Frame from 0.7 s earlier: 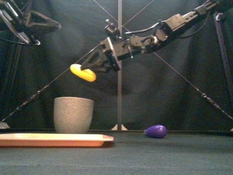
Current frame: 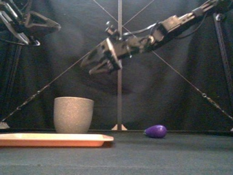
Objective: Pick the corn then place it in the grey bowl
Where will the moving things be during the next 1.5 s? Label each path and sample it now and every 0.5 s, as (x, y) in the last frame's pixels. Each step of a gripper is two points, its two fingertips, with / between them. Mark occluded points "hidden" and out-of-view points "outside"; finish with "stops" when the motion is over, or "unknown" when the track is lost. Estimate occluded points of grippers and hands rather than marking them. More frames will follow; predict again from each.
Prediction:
right gripper: (81, 66)/(90, 73) (126, 10)/(127, 25) (161, 6)/(154, 24) (188, 2)/(176, 24)

